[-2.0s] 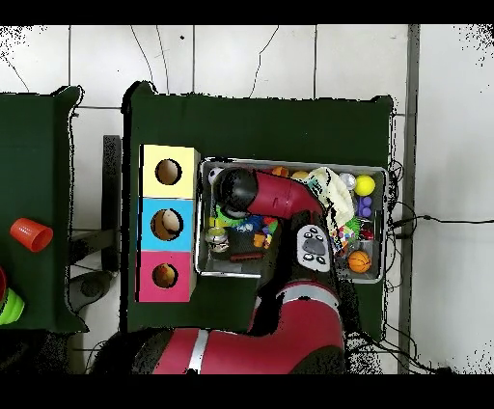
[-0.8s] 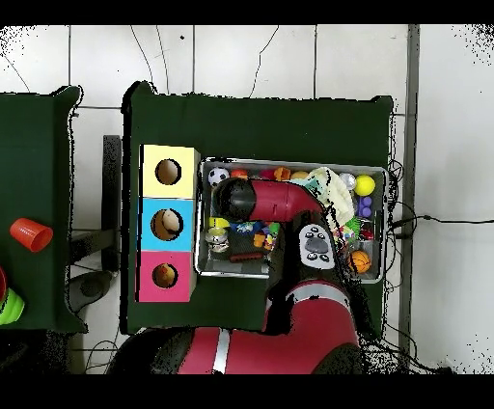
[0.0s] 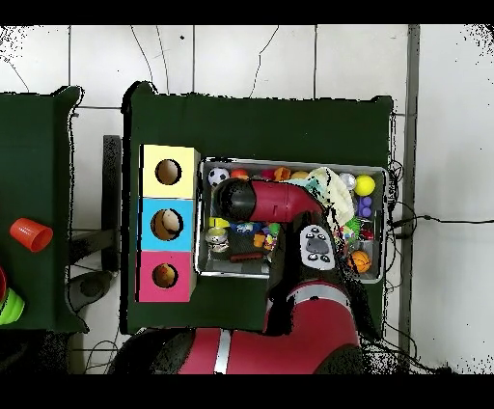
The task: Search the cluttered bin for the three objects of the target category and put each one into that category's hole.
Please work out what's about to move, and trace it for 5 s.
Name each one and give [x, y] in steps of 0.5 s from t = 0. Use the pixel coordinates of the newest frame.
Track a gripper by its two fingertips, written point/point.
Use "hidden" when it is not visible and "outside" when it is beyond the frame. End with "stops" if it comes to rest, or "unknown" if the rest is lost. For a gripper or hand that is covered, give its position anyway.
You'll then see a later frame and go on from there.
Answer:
gripper: [245, 190]/[250, 190] [239, 189]/[253, 190] [236, 190]/[250, 191] [230, 192]/[247, 194] [234, 182]/[251, 184] [240, 173]/[256, 175] [243, 166]/[258, 167] [243, 175]/[257, 176] [248, 175]/[262, 176] [256, 176]/[258, 177] [257, 176]/[257, 176]

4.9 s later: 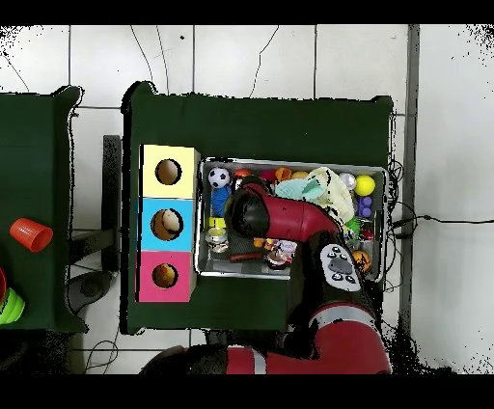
small monkey plush toy: hidden hidden hidden hidden hidden hidden hidden [208, 221] [206, 210] [194, 200] [183, 193]
gripper: [257, 176]/[257, 176] [256, 176]/[256, 176] [253, 181]/[253, 181] [247, 190]/[247, 190] [237, 193]/[237, 193] [230, 196]/[230, 196] [222, 201]/[222, 201] [219, 200]/[219, 200] [216, 192]/[216, 192] [208, 177]/[208, 177] [191, 171]/[191, 171]

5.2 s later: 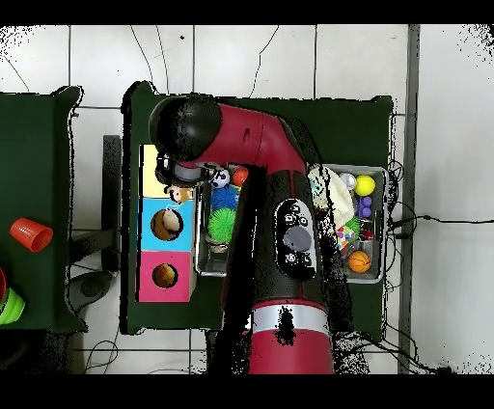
small monkey plush toy: [181, 192] [183, 213] [190, 233] hidden hidden hidden hidden hidden [174, 277] stops
gripper: [189, 172]/[189, 172] [192, 191]/[192, 191] [199, 214]/[199, 214] [208, 222]/[208, 222] [206, 240]/[206, 240] [205, 240]/[205, 240] [202, 239]/[202, 239] [195, 244]/[195, 244] [184, 258]/[184, 258] stops

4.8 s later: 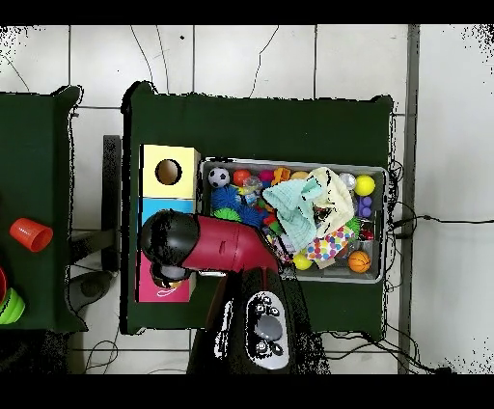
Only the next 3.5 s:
small monkey plush toy: [173, 278] [163, 278] [146, 281] [156, 281] [164, 279] stops
gripper: [182, 258]/[182, 258] [171, 259]/[171, 259] [150, 263]/[152, 263] [142, 260]/[158, 261] [146, 259]/[163, 260] [152, 248]/[168, 251] [163, 240]/[180, 243] [195, 222]/[210, 227]

